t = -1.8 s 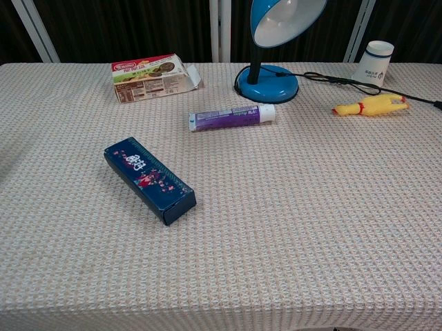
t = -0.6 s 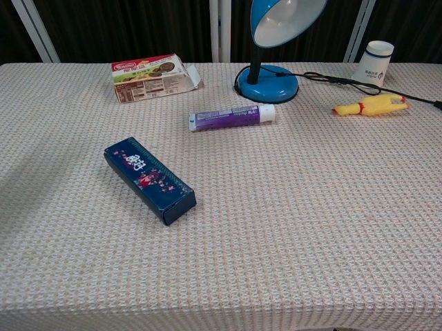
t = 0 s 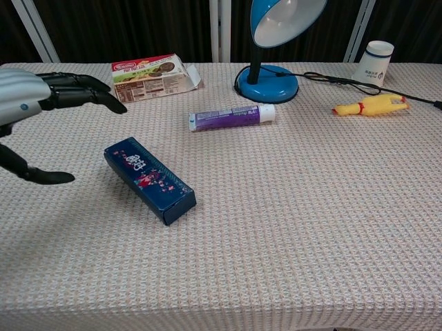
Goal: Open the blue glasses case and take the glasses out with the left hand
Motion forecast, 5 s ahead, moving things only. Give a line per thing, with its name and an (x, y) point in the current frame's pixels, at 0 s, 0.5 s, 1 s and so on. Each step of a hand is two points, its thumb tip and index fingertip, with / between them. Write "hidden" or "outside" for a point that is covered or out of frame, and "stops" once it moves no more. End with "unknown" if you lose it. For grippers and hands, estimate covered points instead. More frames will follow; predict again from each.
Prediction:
blue glasses case: (150, 181) (150, 181) (150, 181) (150, 181) (150, 181) (150, 181) (151, 181) (152, 182) (148, 188) stops
thin-framed glasses: hidden hidden hidden hidden hidden hidden hidden (149, 181) (139, 198) (137, 203) (137, 203)
left robot hand: (73, 178)/(125, 112) (106, 189)/(149, 138) (127, 194)/(162, 156) (132, 191)/(162, 159) (135, 189)/(162, 161) (138, 186)/(162, 163) (142, 183)/(165, 163) (150, 175)/(169, 164) (171, 169)/(198, 149) (175, 167)/(214, 116) (127, 165)/(162, 117)

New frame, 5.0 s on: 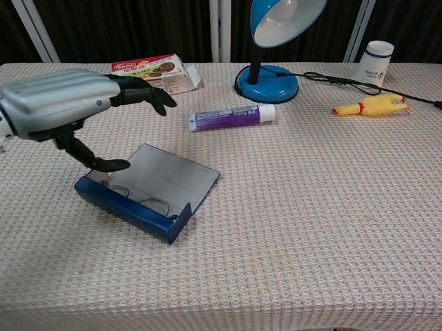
blue glasses case: (149, 190) (149, 190) (146, 190) (130, 189) (101, 181) (85, 174) (79, 171) (79, 171) (80, 171) (94, 169) (119, 169)
thin-framed glasses: (137, 203) (137, 203) (135, 203) (119, 201) (85, 190) (68, 181) (62, 178) (62, 178) (63, 178) (74, 171) (98, 162)
left robot hand: (129, 164)/(164, 114) (96, 177)/(125, 148) (70, 189)/(93, 175) (53, 191)/(73, 183) (32, 172)/(49, 171) (21, 157)/(35, 159) (12, 147)/(23, 146) (0, 151)/(6, 142) (0, 170)/(5, 164) (23, 162)/(38, 160) (68, 145)/(85, 147)

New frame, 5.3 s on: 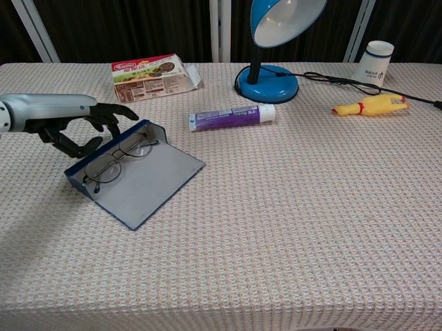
blue glasses case: (135, 173) (145, 183) (148, 191) (148, 191) (148, 191) (148, 191) (148, 190) (151, 189) (155, 183) (150, 174) (145, 169)
thin-framed glasses: (120, 159) (135, 162) (142, 168) (142, 168) (142, 168) (142, 168) (143, 167) (144, 165) (145, 162) (142, 155) (143, 169)
left robot hand: (102, 139)/(117, 139) (122, 139)/(139, 142) (131, 141)/(148, 146) (124, 152)/(139, 134) (139, 160)/(144, 141) (149, 157)/(149, 143) (151, 154)/(148, 146) (151, 152)/(146, 146) (152, 147)/(145, 139) (149, 138)/(143, 128) (147, 136)/(142, 124)

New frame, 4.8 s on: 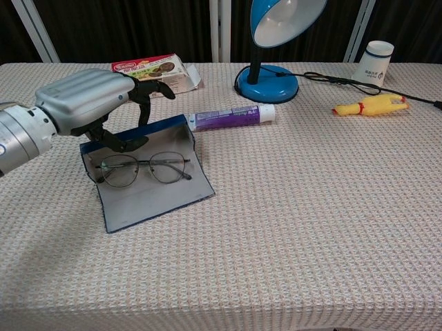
blue glasses case: (146, 172) (145, 163) (145, 163) (142, 157) stops
thin-framed glasses: (144, 170) (143, 168) (141, 183) (137, 177) (136, 174) (136, 173) (136, 168) (134, 170) (130, 176) (125, 177) (119, 170)
left robot hand: (147, 139)/(142, 127) (148, 133)/(143, 119) (149, 134)/(145, 119) (144, 128)/(141, 112) (141, 130)/(149, 95) (138, 157)/(148, 124) (143, 183)/(149, 157) (144, 185)/(145, 164) (144, 184)/(135, 172) (145, 181)/(124, 176) (144, 172)/(114, 170)

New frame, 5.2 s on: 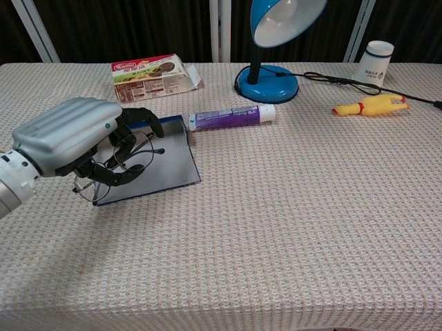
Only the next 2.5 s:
thin-framed glasses: (116, 166) (58, 152) (19, 167) (29, 183) (39, 185) (39, 185)
left robot hand: (143, 168)/(110, 165) (88, 154)/(47, 151) (50, 170)/(8, 166) (47, 184)/(35, 169) (43, 177)/(57, 143) outside

